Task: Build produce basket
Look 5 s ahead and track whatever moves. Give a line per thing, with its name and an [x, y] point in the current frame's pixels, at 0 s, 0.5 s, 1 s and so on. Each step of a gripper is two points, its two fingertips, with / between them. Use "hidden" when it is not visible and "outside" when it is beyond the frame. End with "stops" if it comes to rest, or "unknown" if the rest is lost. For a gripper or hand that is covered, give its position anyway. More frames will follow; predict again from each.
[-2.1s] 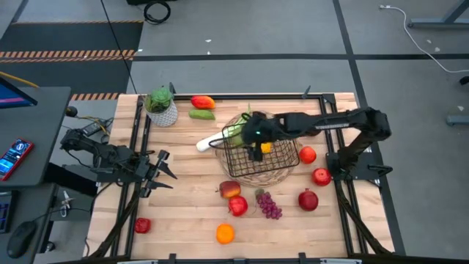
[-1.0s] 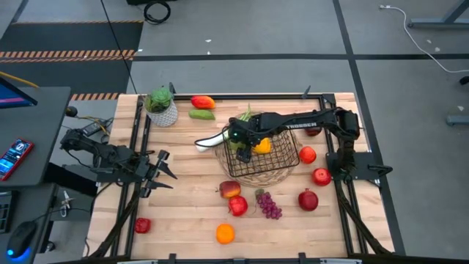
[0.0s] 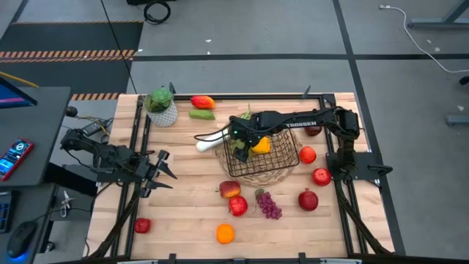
robot's right gripper: [237, 155]/[246, 140] [239, 150]/[247, 135] [251, 158]/[257, 139] [273, 163]/[281, 143] [306, 172]/[316, 154] [309, 188]/[319, 172] [302, 193]/[319, 186] [302, 201]/[321, 195] [300, 203]/[319, 199] stops

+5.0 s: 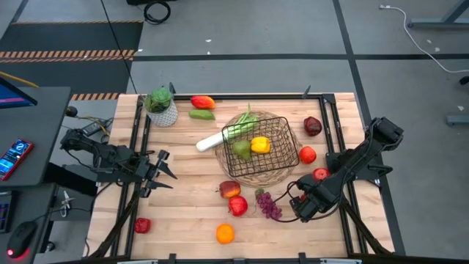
dark red pomegranate: [308, 200] [308, 200] [308, 200] [290, 199] [267, 197] [247, 197] [238, 196] [233, 188] [232, 170] [244, 151] [255, 144]
robot's right gripper: [300, 205]/[318, 197] [300, 206]/[318, 198] [302, 208]/[317, 199] [290, 207]/[304, 197] [266, 206]/[277, 192] [243, 206]/[247, 190] [239, 206]/[238, 189] [236, 197]/[232, 181] [235, 179]/[228, 160] [247, 159]/[244, 139] [257, 145]/[253, 123]

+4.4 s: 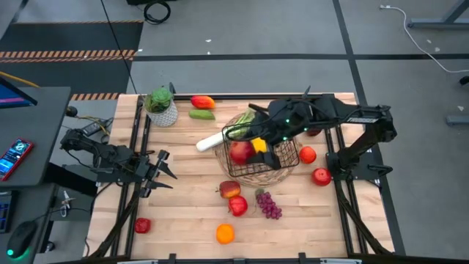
dark red pomegranate: [242, 152] [253, 145] [264, 139] [271, 139] stops
robot's right gripper: [245, 162]/[242, 142] [254, 145]/[252, 123] [264, 147]/[260, 128] [275, 153]/[274, 135] [266, 148]/[271, 132] [262, 147]/[269, 132] [265, 148]/[273, 133] [266, 143]/[273, 127] [268, 138]/[276, 121] [280, 141]/[289, 124] [278, 153]/[280, 135]

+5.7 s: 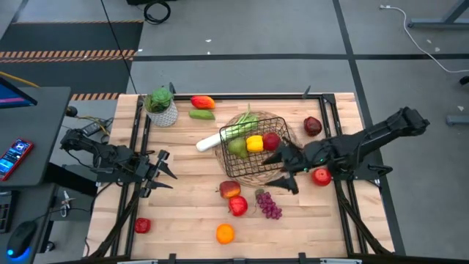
bright red pomegranate: [237, 205] [237, 205] [237, 205] [237, 205] hidden hidden hidden [246, 203] [239, 200] [227, 185] [225, 175]
robot's right gripper: [265, 185]/[261, 165] [250, 212]/[246, 190] [238, 228]/[233, 205] [236, 219]/[230, 198] [239, 219]/[233, 199] [241, 219]/[237, 198] [248, 216]/[244, 198] [246, 215]/[242, 197] [233, 216]/[230, 199] [217, 194]/[218, 181] [214, 184]/[217, 173]

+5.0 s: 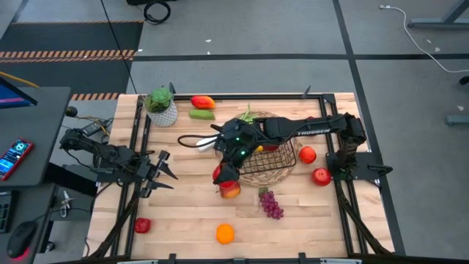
bright red pomegranate: [225, 175] [233, 175] [242, 168] [251, 159] [259, 150] [257, 149] [257, 149] [249, 158] [241, 161] [248, 153] [252, 153]
robot's right gripper: [214, 184]/[217, 173] [222, 187]/[224, 174] [236, 177]/[240, 160] [249, 171]/[242, 152] [262, 161]/[245, 151] [263, 158]/[244, 153] [249, 153]/[252, 133] [237, 164]/[252, 155] [222, 161]/[239, 159] [230, 153]/[246, 148] [247, 154]/[264, 150]

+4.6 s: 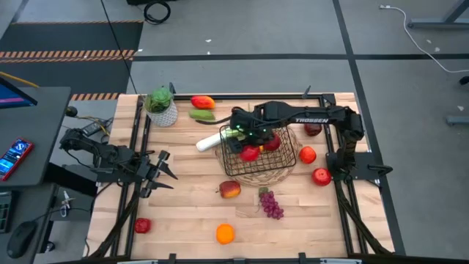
bright red pomegranate: [249, 152] [253, 153] [256, 154] [260, 155] [259, 158] [258, 159] [257, 158] hidden hidden [256, 158] [256, 158]
robot's right gripper: [235, 152]/[252, 147] [249, 156]/[266, 152] [253, 156]/[269, 153] [248, 156]/[264, 152] [246, 154]/[263, 149] [244, 155]/[261, 150] [239, 152]/[256, 144] [221, 173]/[234, 159] [211, 206]/[220, 187] [215, 217]/[217, 195] [223, 237]/[219, 215]

